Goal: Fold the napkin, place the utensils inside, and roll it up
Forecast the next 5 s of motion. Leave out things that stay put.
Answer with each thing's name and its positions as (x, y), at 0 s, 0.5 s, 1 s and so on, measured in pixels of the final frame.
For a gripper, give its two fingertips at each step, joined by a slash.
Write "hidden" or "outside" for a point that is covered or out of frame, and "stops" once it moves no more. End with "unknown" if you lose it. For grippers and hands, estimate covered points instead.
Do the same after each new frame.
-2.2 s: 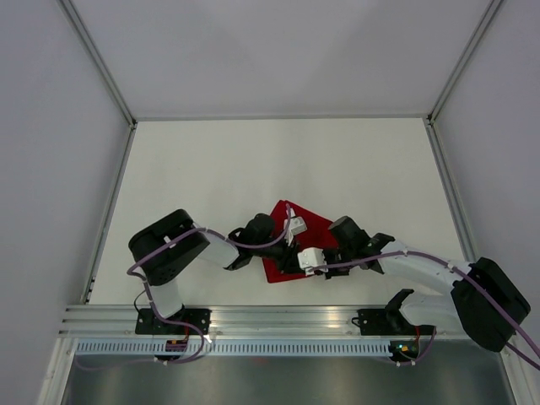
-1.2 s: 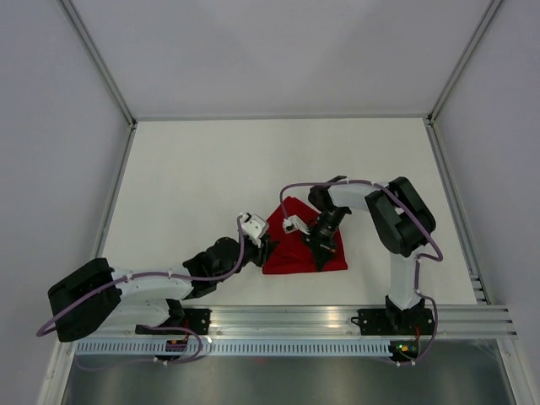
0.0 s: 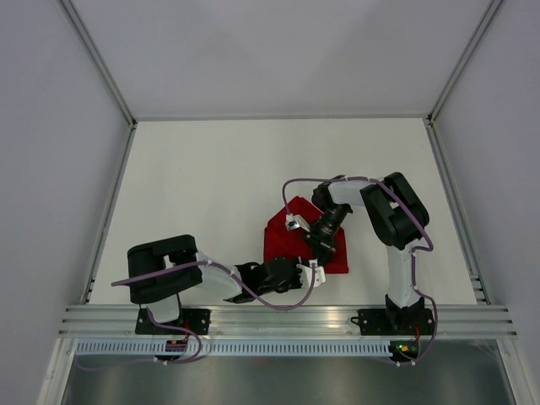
robot's left gripper: (307, 267)/(309, 271) (312, 271)/(312, 271) (312, 268)/(312, 268) (312, 270)/(312, 270) (315, 270)/(315, 270) (311, 264)/(311, 264) (296, 241)/(296, 241) (282, 242)/(282, 242) (300, 259)/(304, 269) (314, 266)/(317, 279) (317, 269)/(318, 273)
robot's right gripper: (318, 270)/(318, 270) (321, 271)/(322, 269) (321, 241)/(322, 229) (324, 277)/(321, 259) (319, 281)/(316, 266) (314, 269)/(313, 266) (310, 263)/(309, 260) (312, 261)/(312, 260) (318, 269)/(318, 269) stops

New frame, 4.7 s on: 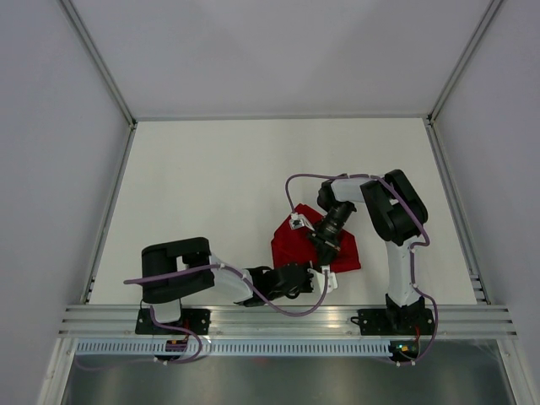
red napkin: (314, 246) (312, 244) (312, 245) (314, 246) (316, 246) (315, 244) (315, 240) (322, 242) (325, 246) (328, 246) (326, 241)
robot's left gripper: (317, 269)/(318, 273) (316, 268)/(318, 272) (313, 266)/(314, 269) (317, 266)/(318, 269) (319, 266)/(320, 268) (317, 264)/(318, 265) (309, 247)/(313, 250) (299, 249)/(305, 259) (304, 249)/(309, 269) (321, 261)/(321, 266) (324, 260)/(324, 260)
robot's right gripper: (321, 270)/(321, 270) (321, 271)/(321, 267) (319, 238)/(320, 227) (332, 263)/(332, 246) (331, 275)/(328, 258) (324, 264)/(324, 262) (321, 259)/(320, 257) (325, 260)/(325, 259) (330, 264)/(329, 263) (331, 264)/(330, 263) (333, 256)/(332, 249)

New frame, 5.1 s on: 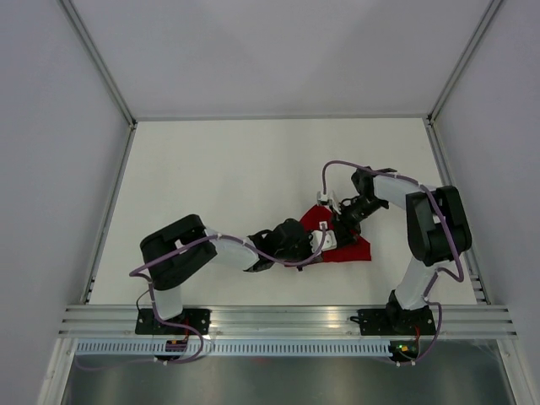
red napkin: (326, 240) (327, 243) (326, 244) (323, 244) (312, 242) (308, 234) (310, 234) (314, 237) (316, 238) stops
robot's left gripper: (322, 259)/(322, 259) (325, 260)/(325, 260) (323, 259)/(323, 259) (319, 262)/(319, 262) (308, 255)/(310, 256) (289, 241)/(295, 247) (286, 239)/(294, 250) (303, 243)/(308, 263) (311, 253)/(311, 255) (310, 250)/(310, 253) (313, 250)/(314, 251)
robot's right gripper: (334, 247)/(334, 238) (345, 234)/(347, 218) (338, 270)/(337, 251) (328, 267)/(327, 250) (318, 257)/(318, 253) (313, 249)/(313, 246) (315, 247)/(314, 245) (317, 252)/(317, 250) (318, 253)/(318, 252) (321, 248)/(321, 237) (329, 245)/(330, 229)

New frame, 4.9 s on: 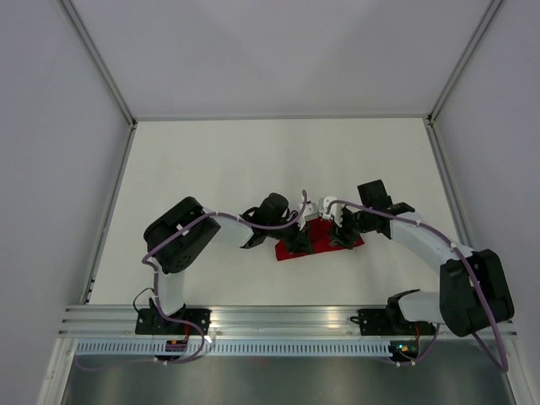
robot's left gripper: (313, 250)/(314, 251) (313, 252)/(314, 253) (311, 255)/(311, 256) (305, 250)/(307, 252) (289, 234)/(293, 238) (296, 245)/(302, 256) (299, 239)/(307, 259) (311, 248)/(313, 254) (312, 249)/(313, 254) stops
robot's right gripper: (328, 243)/(330, 228) (325, 261)/(325, 243) (321, 254)/(321, 248) (316, 253)/(316, 247) (314, 248)/(314, 244) (313, 246)/(313, 244) (315, 251)/(315, 250) (318, 253)/(318, 252) (319, 253)/(319, 252) (322, 254)/(321, 243) (332, 236)/(336, 221)

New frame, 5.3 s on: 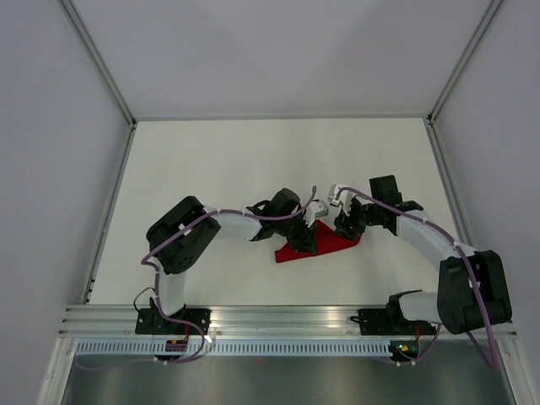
red napkin: (319, 243) (315, 245) (310, 247) (309, 249) (308, 248) (308, 247) (309, 247) (311, 249) (312, 250) stops
robot's left gripper: (314, 249)/(315, 251) (309, 250)/(311, 252) (305, 254)/(307, 254) (304, 255)/(306, 256) (302, 252)/(306, 253) (286, 234)/(291, 237) (289, 233)/(300, 245) (301, 243)/(309, 263) (308, 246)/(313, 260) (316, 254)/(316, 254) (316, 253)/(316, 253)
robot's right gripper: (333, 233)/(338, 217) (330, 253)/(332, 234) (321, 264)/(320, 244) (316, 256)/(315, 244) (316, 252)/(316, 248) (317, 249)/(316, 246) (320, 252)/(319, 250) (320, 255)/(320, 253) (320, 256)/(320, 254) (323, 256)/(322, 248) (329, 224)/(331, 210)

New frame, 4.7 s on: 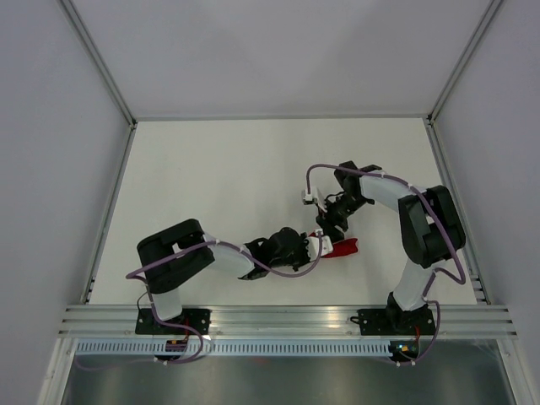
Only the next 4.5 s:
robot's left gripper: (316, 253)/(316, 253) (316, 252)/(316, 252) (316, 253)/(316, 253) (313, 257)/(314, 257) (308, 253)/(311, 255) (288, 236)/(294, 242) (295, 239)/(305, 256) (307, 236)/(313, 258) (315, 248)/(315, 248) (317, 242)/(317, 242)
robot's right gripper: (323, 245)/(322, 233) (331, 230)/(334, 215) (330, 260)/(332, 240) (325, 262)/(325, 245) (323, 256)/(323, 252) (326, 254)/(325, 251) (325, 252)/(325, 250) (324, 252)/(324, 250) (326, 253)/(325, 248) (325, 233)/(326, 221)

